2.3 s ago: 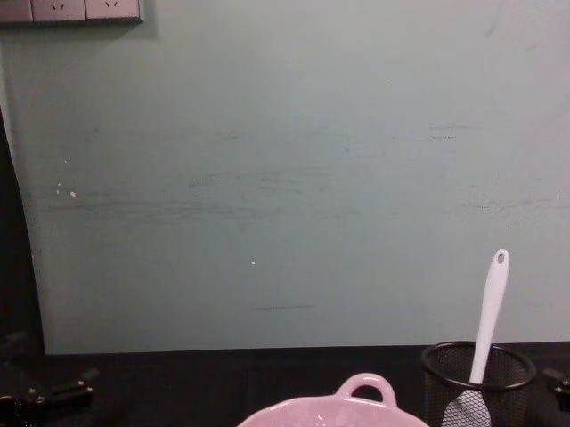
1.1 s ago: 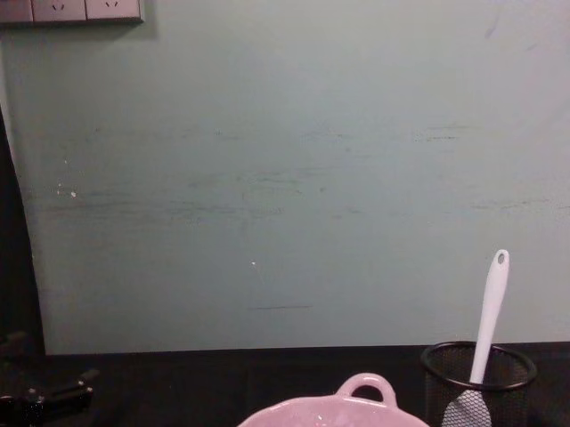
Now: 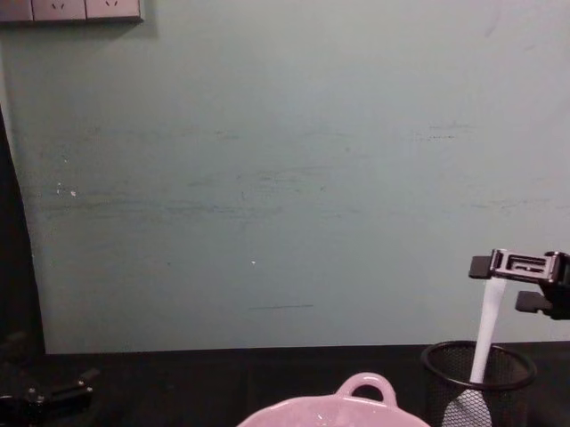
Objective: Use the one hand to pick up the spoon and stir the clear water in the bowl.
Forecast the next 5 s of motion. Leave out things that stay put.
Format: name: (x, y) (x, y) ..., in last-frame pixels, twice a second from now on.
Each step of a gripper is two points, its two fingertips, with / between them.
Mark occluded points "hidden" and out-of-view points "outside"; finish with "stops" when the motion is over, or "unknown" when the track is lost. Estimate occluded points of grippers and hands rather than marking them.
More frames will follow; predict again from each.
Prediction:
white silicone spatula: (478, 354) (478, 354) (478, 354) (476, 352) (475, 351) (484, 315) (490, 259) (454, 183) (369, 239) (353, 340) (333, 374)
robot's right gripper: (475, 268)/(520, 297) (460, 276)/(504, 303) (457, 280)/(500, 308) (462, 284)/(494, 304) (475, 291)/(486, 298) (481, 285)/(487, 289) (497, 204)/(504, 205) (463, 112)/(470, 112) (351, 185)/(357, 184) (354, 278)/(360, 274) (321, 321)/(327, 316)

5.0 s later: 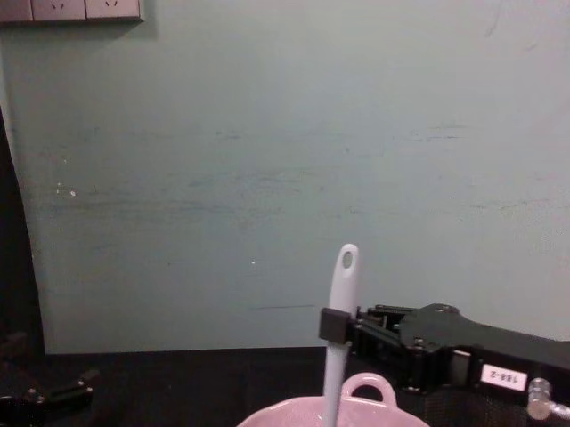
white silicone spatula: (334, 375) (324, 360) (357, 357) (322, 374) (318, 374) (339, 366) (323, 367) (328, 349) (350, 343) (321, 368) (309, 353)
robot's right gripper: (325, 321)/(331, 316) (278, 312)/(286, 307) (350, 295)/(358, 290) (325, 326)/(332, 323) (286, 293)/(293, 290) (353, 277)/(361, 274) (311, 311)/(318, 307) (287, 286)/(295, 283) (354, 274)/(361, 270) (286, 318)/(294, 314) (284, 289)/(292, 285)

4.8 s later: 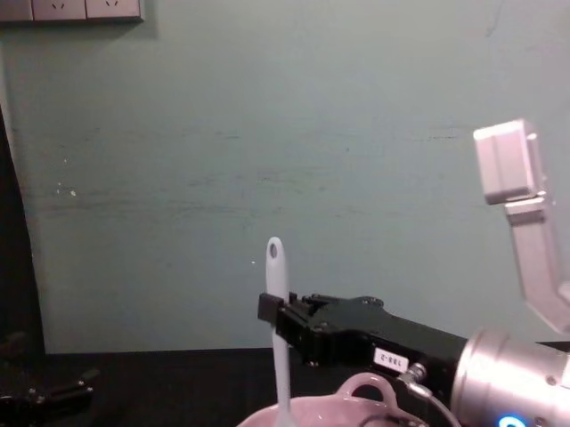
white silicone spatula: (282, 361) (362, 335) (331, 385) (297, 361) (349, 338) (307, 366) (325, 345) (338, 360) (318, 371) (350, 358) (362, 353)
robot's right gripper: (266, 303)/(274, 300) (341, 282)/(349, 278) (306, 332)/(313, 329) (273, 299)/(281, 296) (348, 282)/(355, 278) (296, 311)/(304, 309) (304, 282)/(312, 279) (327, 313)/(335, 309) (262, 301)/(271, 298) (307, 269)/(316, 266) (345, 298)/(353, 295)

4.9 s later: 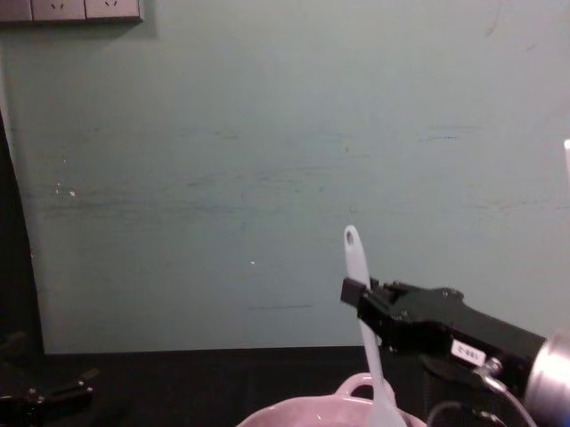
white silicone spatula: (375, 348) (311, 376) (315, 347) (310, 355) (299, 374) (299, 363) (355, 374) (368, 356) (339, 350) (301, 349) (361, 330)
robot's right gripper: (349, 285)/(356, 282) (285, 320)/(293, 317) (280, 285)/(288, 283) (344, 284)/(351, 281) (292, 318)/(299, 314) (270, 302)/(278, 300) (332, 315)/(339, 313) (364, 304)/(370, 302) (338, 295)/(345, 292) (295, 295)/(302, 292) (342, 276)/(350, 272)

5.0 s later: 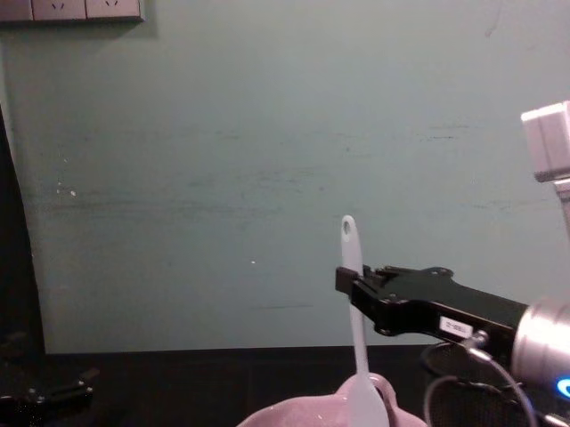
white silicone spatula: (361, 330) (314, 376) (320, 328) (311, 335) (303, 341) (323, 343) (359, 338) (350, 336) (341, 334) (372, 326) (404, 278)
robot's right gripper: (342, 276)/(350, 272) (300, 317)/(308, 313) (303, 273)/(311, 270) (347, 286)/(354, 282) (275, 304)/(284, 301) (308, 273)/(316, 270) (333, 296)/(341, 292) (268, 292)/(277, 289) (320, 276)/(328, 273) (354, 263)/(362, 261) (400, 199)/(406, 203)

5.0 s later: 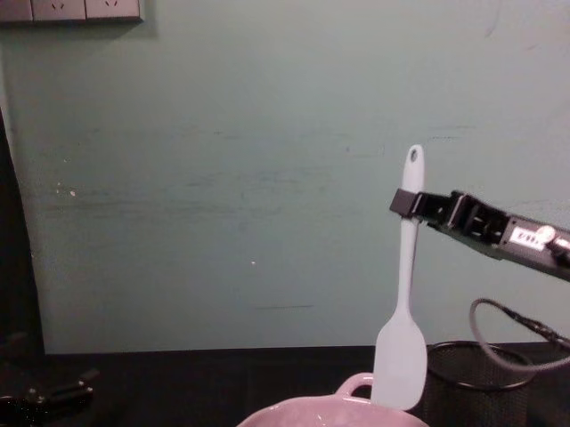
white silicone spatula: (404, 278) (431, 282) (458, 286) (480, 295) (478, 322) (476, 343) (475, 350) (477, 356) stops
robot's right gripper: (400, 199)/(406, 203) (456, 156)/(460, 162) (501, 180)/(507, 184) (483, 230)/(489, 234) (479, 261)/(484, 264) (475, 285)/(480, 288) (469, 291)/(477, 296) (458, 283)/(483, 299) (454, 286)/(498, 301) (491, 296)/(547, 285) outside

